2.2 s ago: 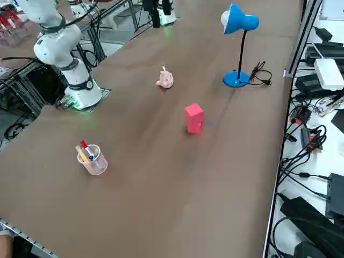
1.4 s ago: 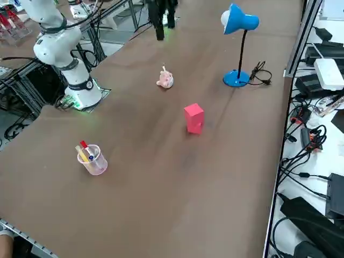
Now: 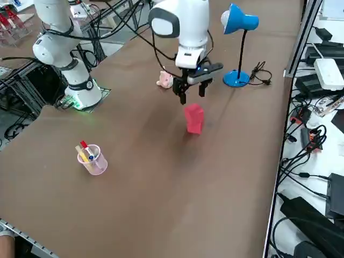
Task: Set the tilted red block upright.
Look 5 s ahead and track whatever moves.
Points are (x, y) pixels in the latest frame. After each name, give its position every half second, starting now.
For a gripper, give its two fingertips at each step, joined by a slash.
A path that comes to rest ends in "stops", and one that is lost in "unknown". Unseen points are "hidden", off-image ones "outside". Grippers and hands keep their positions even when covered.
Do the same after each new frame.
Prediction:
gripper: (183, 104)/(202, 97) (181, 112)/(200, 105) (181, 114)/(199, 107) (183, 115)/(201, 107) (184, 115)/(202, 107) (184, 114)/(202, 107) (184, 114)/(202, 107) (185, 113)/(203, 106) (183, 115)/(202, 108) (184, 116)/(202, 109) (185, 118)/(202, 111)

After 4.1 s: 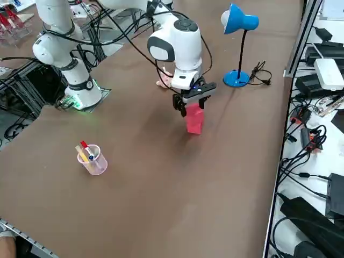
gripper: (183, 116)/(202, 109) (184, 117)/(202, 110) (187, 117)/(201, 111) (189, 112)/(200, 104) (188, 112)/(196, 102) (191, 113)/(198, 103) (192, 115)/(199, 105) (192, 116)/(199, 106) (192, 117)/(198, 107) stops

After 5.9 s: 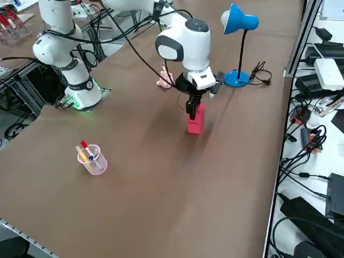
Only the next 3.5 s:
gripper: (193, 119)/(198, 109) (192, 119)/(197, 109) (191, 120)/(198, 107) (194, 116)/(201, 103) (195, 103)/(202, 89) (188, 66)/(197, 52) (172, 41)/(182, 27) (166, 31)/(179, 20)

